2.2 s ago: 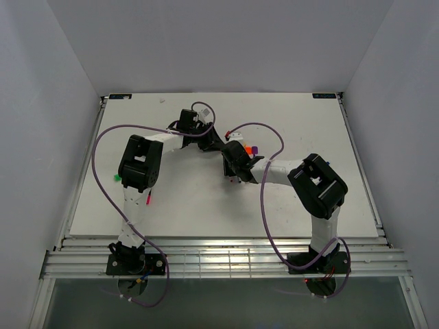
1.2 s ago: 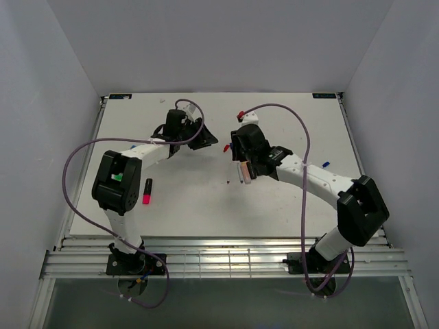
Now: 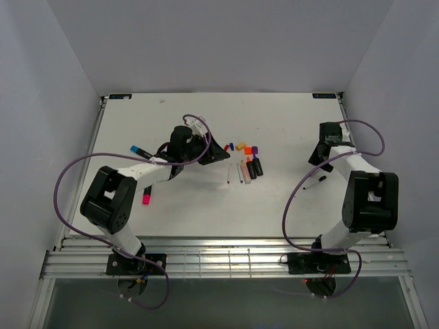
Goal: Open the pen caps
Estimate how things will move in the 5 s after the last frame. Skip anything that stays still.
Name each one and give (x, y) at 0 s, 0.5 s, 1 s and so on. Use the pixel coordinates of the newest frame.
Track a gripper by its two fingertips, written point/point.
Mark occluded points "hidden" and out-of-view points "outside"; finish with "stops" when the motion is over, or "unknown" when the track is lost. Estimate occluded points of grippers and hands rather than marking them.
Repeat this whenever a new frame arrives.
thin white pen with blue tip: (317, 170) (317, 170) (318, 169) (296, 167) (252, 167) (240, 171) (235, 172) (235, 172) (232, 171) (231, 171) (231, 178)
small dark blue pen cap: hidden hidden hidden hidden (249, 154) (237, 158) hidden hidden hidden hidden (211, 145)
robot's left gripper: (224, 158)/(230, 155) (223, 159)/(229, 157) (222, 164)/(228, 162) (223, 163)/(229, 161) (229, 161)/(235, 157) (231, 162)/(236, 158) (234, 162)/(237, 160) (235, 161)/(236, 161) (234, 160)/(235, 159) (231, 157)/(232, 156) (212, 140)/(213, 139)
robot's right gripper: (316, 164)/(324, 168) (313, 166)/(320, 170) (312, 169)/(317, 172) (301, 168)/(302, 168) (248, 171)/(249, 170) (239, 174)/(240, 174) (234, 175)/(234, 174) (230, 172)/(235, 171) (228, 169)/(229, 169) (229, 165)/(230, 165) (222, 187)/(222, 187)

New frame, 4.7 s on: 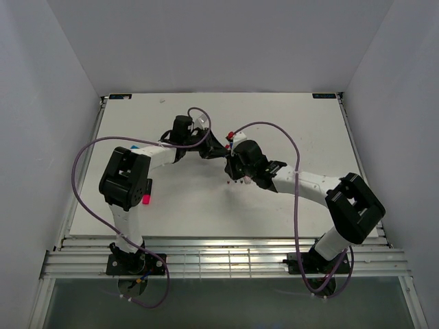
thin white pen with blue tip: (230, 171) (232, 183) (226, 175) (227, 177) (229, 176) stops
small dark blue pen cap: hidden (211, 145) (209, 148) (214, 150) hidden hidden hidden (222, 153) (222, 153) hidden hidden
robot's left gripper: (228, 153)/(228, 153) (212, 143)/(213, 142) (211, 146)/(212, 146) (216, 149)/(217, 148) (222, 152)/(224, 151) (221, 152)/(225, 150) (217, 151)/(222, 148) (204, 145)/(211, 142) (222, 153)/(228, 150) (224, 156)/(229, 153) (225, 158)/(230, 155)
robot's right gripper: (226, 170)/(227, 169) (223, 182)/(224, 181) (220, 172)/(220, 172) (224, 175)/(225, 175) (230, 173)/(230, 172) (229, 171)/(233, 170) (227, 171)/(234, 170) (228, 154)/(237, 152) (308, 159)/(317, 163) (315, 177)/(324, 182) (313, 182)/(317, 185)

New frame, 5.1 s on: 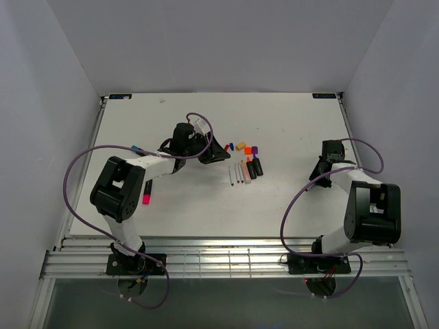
thin white pen with black tip: (314, 184) (301, 184) (267, 178) (252, 176) (244, 173) (241, 172) (240, 172) hidden (239, 174) (218, 170) (223, 172)
small black pen cap: hidden hidden (264, 166) (250, 164) (241, 160) (239, 160) (238, 160) hidden (210, 147) (204, 145) (208, 148)
robot's left gripper: (225, 158)/(230, 156) (228, 162)/(233, 160) (233, 156)/(240, 152) (237, 160)/(243, 156) (239, 163)/(244, 159) (240, 161)/(242, 160) (241, 161)/(243, 160) (236, 152)/(237, 151) (211, 146)/(212, 145) (203, 143)/(204, 142) (208, 147)/(210, 146)
robot's right gripper: (313, 182)/(316, 183) (301, 181)/(301, 181) (266, 174)/(266, 174) (247, 170)/(247, 170) (241, 169)/(241, 169) (240, 169)/(240, 169) (238, 170)/(239, 170) (238, 161)/(239, 160) (229, 174)/(230, 173) (209, 168)/(210, 168) (220, 168)/(221, 168)

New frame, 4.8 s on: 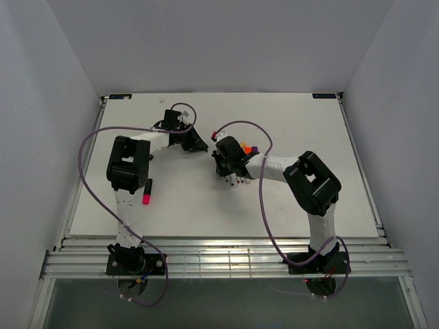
black highlighter with blue tip: (143, 154) hidden (143, 154) (143, 154) (143, 154) (143, 154) (143, 154) (145, 155) (175, 147) (194, 153) (202, 154)
light blue highlighter cap: hidden hidden hidden (134, 149) (134, 149) (134, 149) (134, 147) (138, 147) (171, 137) (191, 143) (199, 144)
robot's left gripper: (205, 148)/(207, 147) (209, 147)/(214, 143) (199, 146)/(206, 141) (145, 139)/(157, 128) (131, 145)/(141, 135) (132, 153)/(142, 144) (132, 150)/(136, 146) (136, 148)/(139, 145) (172, 129)/(176, 127) (192, 143)/(195, 141) (197, 142)/(201, 140)
robot's right gripper: (218, 170)/(219, 170) (220, 167)/(223, 166) (217, 170)/(227, 165) (200, 176)/(211, 168) (200, 181)/(210, 173) (201, 182)/(211, 174) (202, 183)/(213, 175) (206, 183)/(217, 176) (194, 179)/(208, 170) (195, 163)/(208, 157) (199, 161)/(201, 161)

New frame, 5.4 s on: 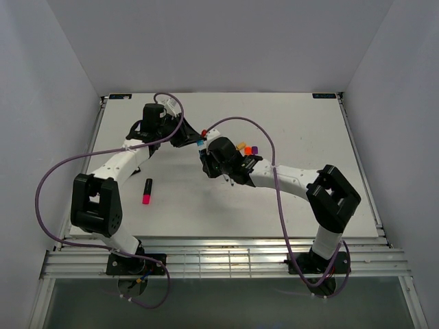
black highlighter with blue tip: (203, 153) (206, 168) (212, 171) (217, 174) stops
light blue highlighter cap: (200, 143) (200, 146) (202, 149) (204, 151) stops
robot's left gripper: (199, 140)/(202, 137) (198, 143)/(201, 141) (202, 150)/(206, 148) (202, 150)/(206, 148) (200, 147)/(208, 142) (177, 150)/(187, 142) (128, 164)/(136, 149) (120, 182)/(123, 165) (121, 189)/(122, 173) (116, 188)/(115, 173) (115, 188)/(115, 174)
robot's right gripper: (205, 168)/(207, 167) (205, 174)/(207, 173) (212, 178)/(214, 177) (217, 177)/(221, 176) (217, 179)/(224, 176) (216, 171)/(225, 167) (212, 190)/(220, 184) (209, 195)/(216, 189) stops

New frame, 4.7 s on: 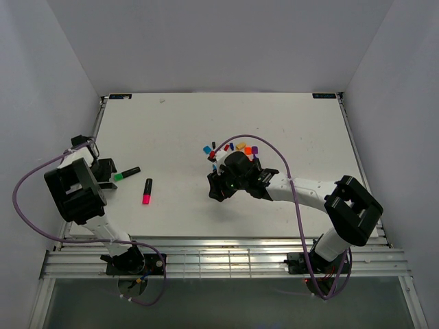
black highlighter with green tip: (129, 173) (129, 173) (131, 175) (133, 175) (159, 148) (189, 154) (205, 159) (209, 160) (208, 163) (204, 176) (202, 184)
green highlighter cap: (118, 177) (118, 177) (120, 178) (122, 176) (150, 141) (184, 144) (202, 147) (206, 150) hidden hidden (185, 145)
robot's left gripper: (114, 188)/(114, 173) (116, 187)/(116, 174) (119, 182)/(119, 177) (120, 178)/(121, 174) (148, 140)/(151, 136) (195, 141)/(198, 139) (201, 142)/(204, 141) (206, 148)/(209, 146) (203, 150)/(206, 147) (200, 153)/(203, 150) (185, 145)/(188, 143)
robot's right gripper: (209, 195)/(217, 189) (210, 195)/(218, 188) (212, 194)/(219, 187) (215, 193)/(223, 187) (205, 184)/(214, 176) (209, 172)/(219, 166) (204, 174)/(213, 166) (204, 166)/(206, 165) (210, 165)/(212, 163) (205, 171)/(207, 170) (196, 186)/(197, 184)

